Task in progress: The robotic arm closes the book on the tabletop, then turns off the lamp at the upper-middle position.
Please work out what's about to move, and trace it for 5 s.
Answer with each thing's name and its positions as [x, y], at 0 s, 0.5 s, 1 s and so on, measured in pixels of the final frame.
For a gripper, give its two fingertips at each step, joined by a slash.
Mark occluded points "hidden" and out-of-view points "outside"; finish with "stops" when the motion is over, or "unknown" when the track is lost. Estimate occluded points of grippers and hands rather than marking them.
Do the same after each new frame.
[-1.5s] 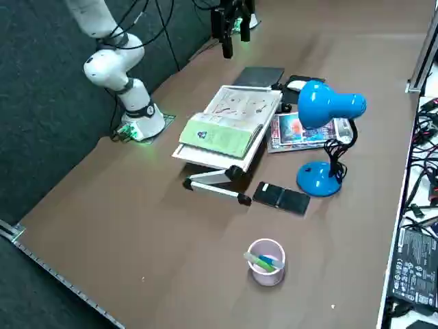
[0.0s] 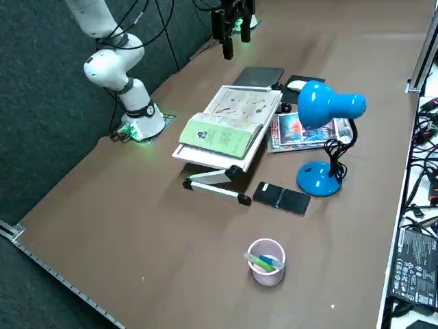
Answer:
gripper: [228, 58]/[246, 43] [230, 57]/[247, 41] [234, 51]/[252, 37] [250, 46]/[267, 37] [262, 47]/[279, 42] [258, 42]/[278, 37] [233, 53]/[255, 39] [214, 83]/[231, 59] [208, 112]/[220, 84] [211, 133]/[219, 104] [216, 142]/[222, 114]

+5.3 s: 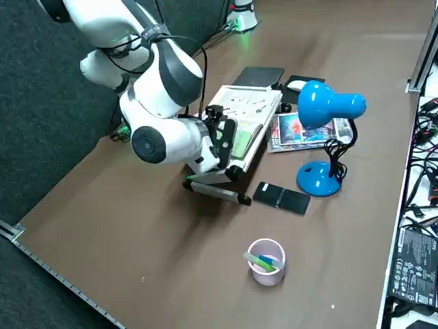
colorful paperback book: [231, 120] [231, 120] [231, 120] [231, 120] [231, 120] [231, 119] [232, 117] [234, 113] [237, 107] [240, 101] [241, 102]
gripper: [219, 145]/[224, 118] [219, 151]/[224, 124] [218, 154]/[223, 128] [219, 156]/[224, 131] [221, 154]/[226, 128] [224, 152]/[228, 127] [224, 146]/[228, 121] [222, 137]/[227, 110] [225, 122]/[233, 95] [232, 108]/[241, 82] [239, 93]/[249, 67]

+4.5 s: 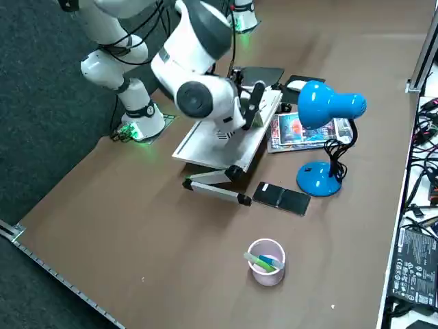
gripper: [232, 108]/[241, 82] [239, 93]/[249, 67] [246, 88]/[257, 63] [255, 82]/[267, 59] [258, 76]/[272, 55] [253, 74]/[266, 54] [247, 75]/[261, 62] [252, 90]/[259, 84] [256, 98]/[256, 97] [260, 91]/[261, 90] [264, 71]/[264, 71]

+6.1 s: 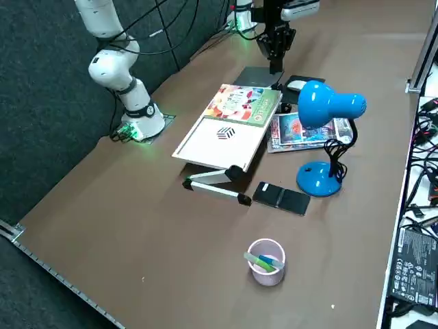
gripper: [275, 73]/[275, 72] [291, 80]/[291, 80] [299, 96]/[299, 96] [307, 109]/[308, 109] [314, 126]/[315, 126] [317, 137]/[318, 137] [317, 147]/[318, 147] [315, 156]/[315, 156] [312, 162]/[312, 162] stops

